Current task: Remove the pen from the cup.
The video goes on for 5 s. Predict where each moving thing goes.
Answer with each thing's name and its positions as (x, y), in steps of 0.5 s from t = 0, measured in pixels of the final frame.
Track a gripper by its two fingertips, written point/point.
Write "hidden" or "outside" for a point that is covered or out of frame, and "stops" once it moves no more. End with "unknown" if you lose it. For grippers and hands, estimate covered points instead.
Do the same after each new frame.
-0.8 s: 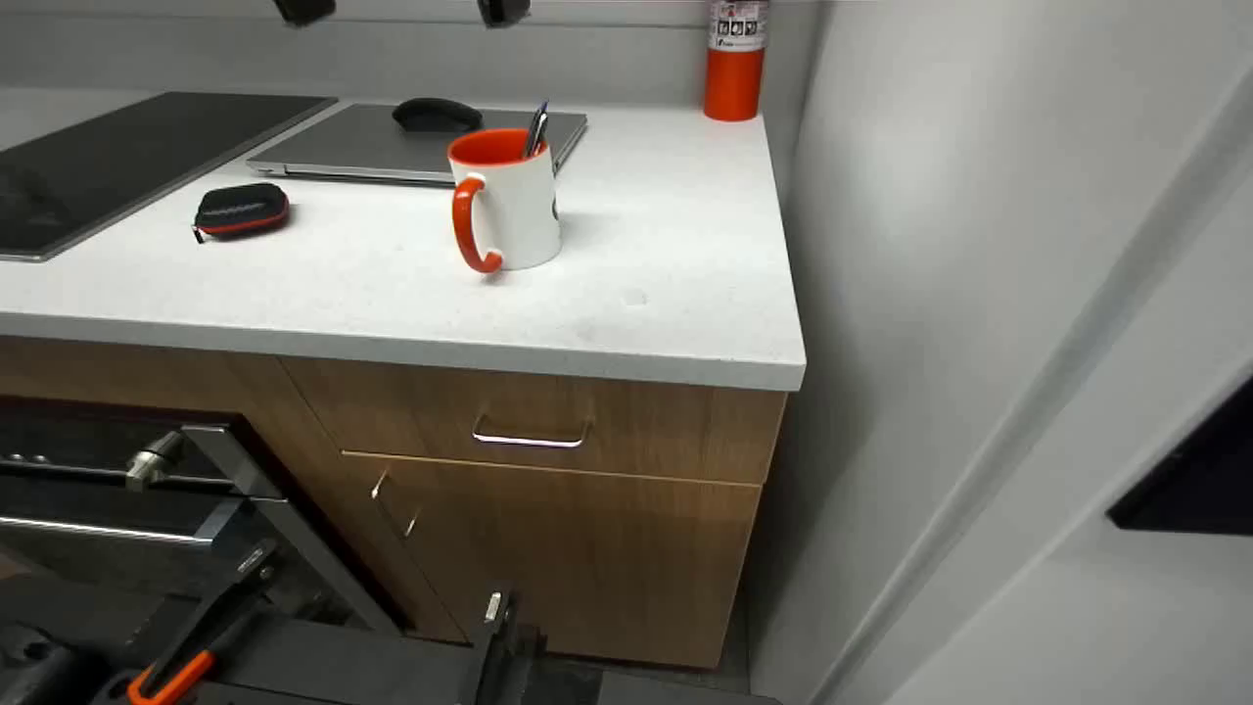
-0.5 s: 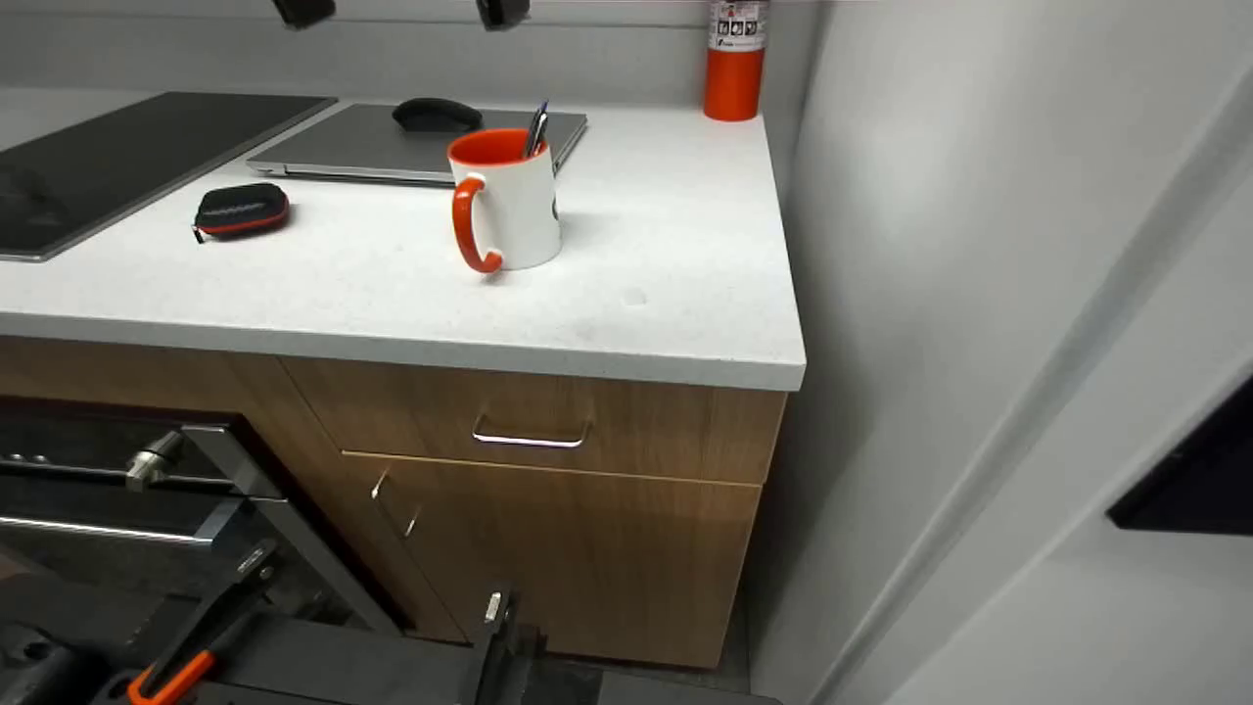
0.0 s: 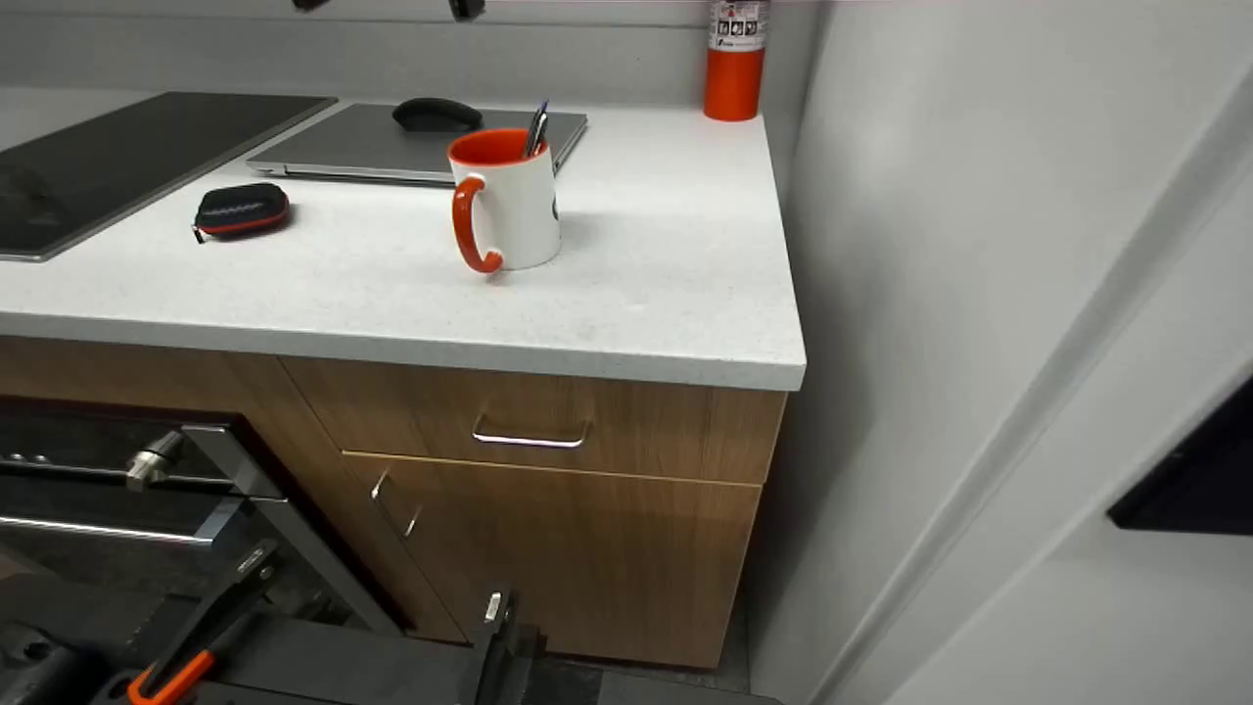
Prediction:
black and silver pen: (521, 174) (521, 174) (521, 174) (521, 174) (521, 174) (520, 174) (520, 174) (519, 174) (514, 142) (510, 70) (564, 57)
black robot gripper: (307, 8)/(466, 20) (410, 38)/(535, 46) (421, 47)/(540, 55) (461, 71)/(565, 85) (502, 95)/(590, 115) (514, 105)/(580, 122) (522, 114)/(566, 126) (530, 123)/(551, 129) (528, 87)/(548, 93) (527, 61)/(546, 67) outside

